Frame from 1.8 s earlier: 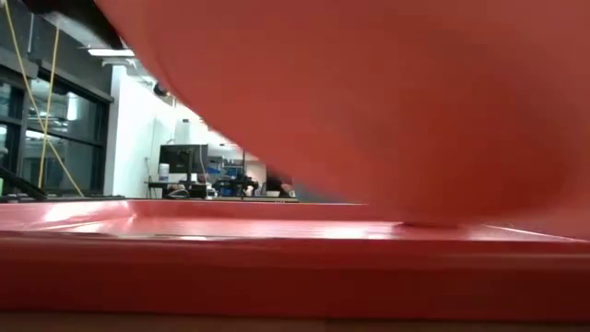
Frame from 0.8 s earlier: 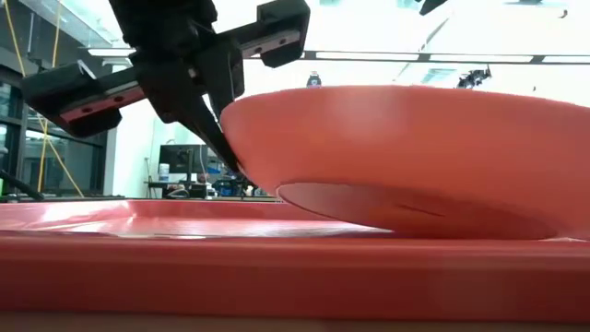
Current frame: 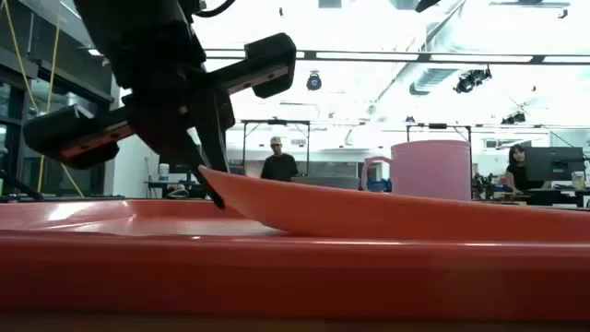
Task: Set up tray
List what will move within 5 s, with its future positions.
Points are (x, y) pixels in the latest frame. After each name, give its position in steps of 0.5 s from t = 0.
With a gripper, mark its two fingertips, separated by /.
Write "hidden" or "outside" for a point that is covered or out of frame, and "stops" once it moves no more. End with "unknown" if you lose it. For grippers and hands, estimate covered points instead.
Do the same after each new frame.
robot's left gripper: (221, 204)/(220, 204) (252, 193)/(222, 208) (262, 185)/(213, 211) (195, 166)/(154, 178) (227, 33)/(222, 37) (189, 46)/(191, 48) (157, 52)/(161, 54) (141, 73)/(146, 72) stops
robot's right gripper: (412, 0)/(417, 10) (411, 0)/(416, 10) (411, 1)/(416, 10) (411, 0)/(416, 10) (412, 1)/(416, 10) (420, 11)/(428, 17) (410, 70)/(419, 82) (364, 103)/(376, 112) (352, 149)/(366, 152) (350, 173)/(365, 176) (345, 189)/(361, 192)

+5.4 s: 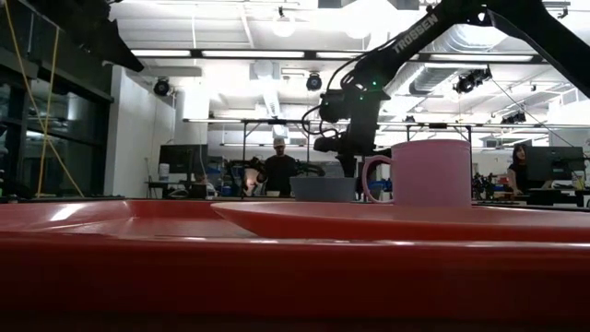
gray bowl: (323, 190) (322, 181) (331, 98) (351, 15) (369, 0) (387, 0) (396, 51) (398, 92) (402, 115) (407, 137) (420, 149)
robot's right gripper: (350, 190)/(356, 191) (352, 185)/(352, 185) (355, 110)/(355, 110) (368, 18)/(368, 18) outside outside (454, 67)/(454, 67) (461, 102)/(461, 102) (500, 98)/(500, 98) (483, 115)/(483, 115) (503, 139)/(503, 139)

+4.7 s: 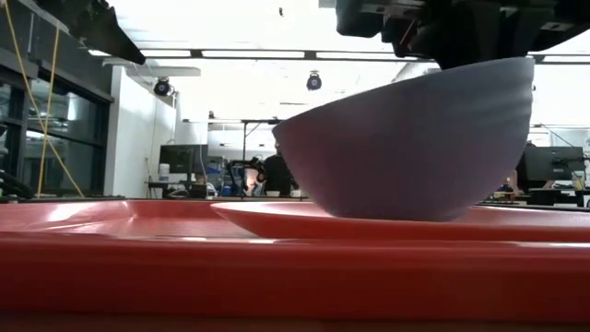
gray bowl: (408, 146) (435, 148) (469, 148) (485, 150) stops
robot's right gripper: (482, 127)/(482, 127) (514, 140)/(514, 140) (527, 140)/(544, 138) (512, 124)/(562, 117) (530, 61)/(575, 54) outside outside outside outside outside outside

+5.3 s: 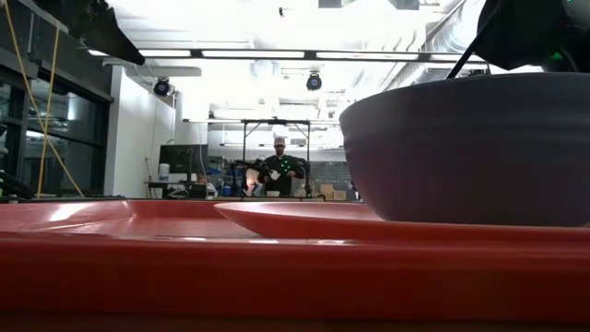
light blue cloth napkin: hidden hidden hidden hidden hidden hidden (441, 49) (350, 0) (264, 29) (211, 100) (196, 141)
robot's left gripper: (145, 63)/(145, 61) (145, 63)/(145, 61) (145, 63)/(145, 61) (145, 63)/(145, 61) (145, 63)/(145, 61) (146, 61)/(144, 58) (153, 45)/(150, 39) (159, 28)/(155, 21) (155, 20)/(149, 11) stops
robot's right gripper: outside outside outside outside outside (557, 46)/(557, 46) outside outside outside (213, 25)/(213, 25) (214, 60)/(214, 60)

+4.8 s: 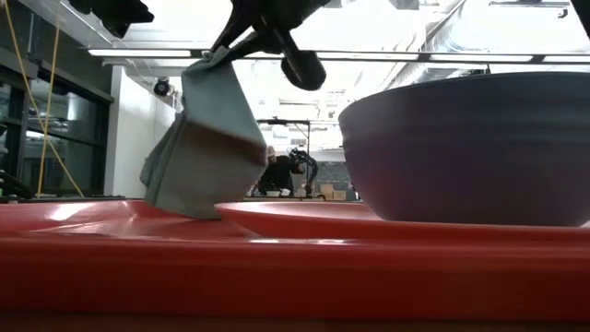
light blue cloth napkin: (206, 143) (181, 137) (156, 131) (148, 136) (138, 189) (129, 221) stops
robot's left gripper: (154, 19)/(147, 10) (153, 18)/(146, 8) (151, 17)/(143, 5) (149, 14)/(140, 2) (148, 13)/(139, 0) (148, 13)/(139, 1) (148, 14)/(140, 1) (133, 48)/(123, 37) (118, 103)/(107, 91) (118, 101)/(98, 84) (114, 181)/(97, 174)
robot's right gripper: (210, 59)/(210, 59) (202, 38)/(202, 38) (152, 24)/(152, 24) (147, 40)/(150, 46) outside/(168, 29) (152, 40)/(153, 46) (195, 94)/(195, 94) (280, 42)/(280, 42) (351, 27)/(351, 27) (359, 24)/(359, 24) (359, 24)/(359, 24)

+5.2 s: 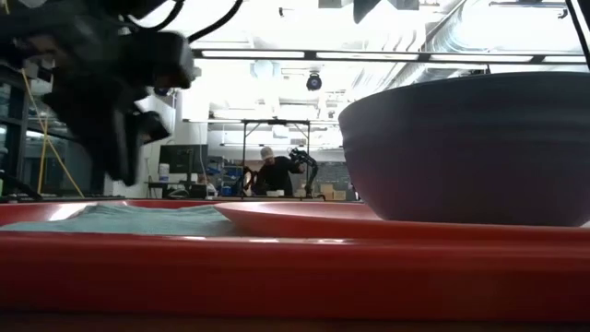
gray bowl: (485, 150) (485, 150) (485, 150) (485, 150) (485, 150) (471, 152) stops
light blue cloth napkin: (129, 221) (129, 221) (129, 221) (125, 222) (109, 221) (114, 219) (122, 217) stops
robot's left gripper: (134, 182)/(120, 174) (146, 183)/(133, 176) (135, 191)/(122, 186) (122, 223)/(107, 221) (112, 227)/(90, 228) (137, 225)/(116, 226) (181, 205)/(165, 207) (175, 203)/(159, 201) (232, 165)/(221, 164) (241, 104)/(239, 104) (192, 82)/(193, 82)
robot's right gripper: (359, 24)/(359, 24) (359, 24)/(359, 24) (359, 24)/(359, 24) (359, 24)/(359, 24) (359, 24)/(359, 24) (359, 24)/(359, 24) (358, 23)/(358, 23) (358, 22)/(358, 22) (357, 18)/(357, 18) (360, 1)/(360, 1) outside

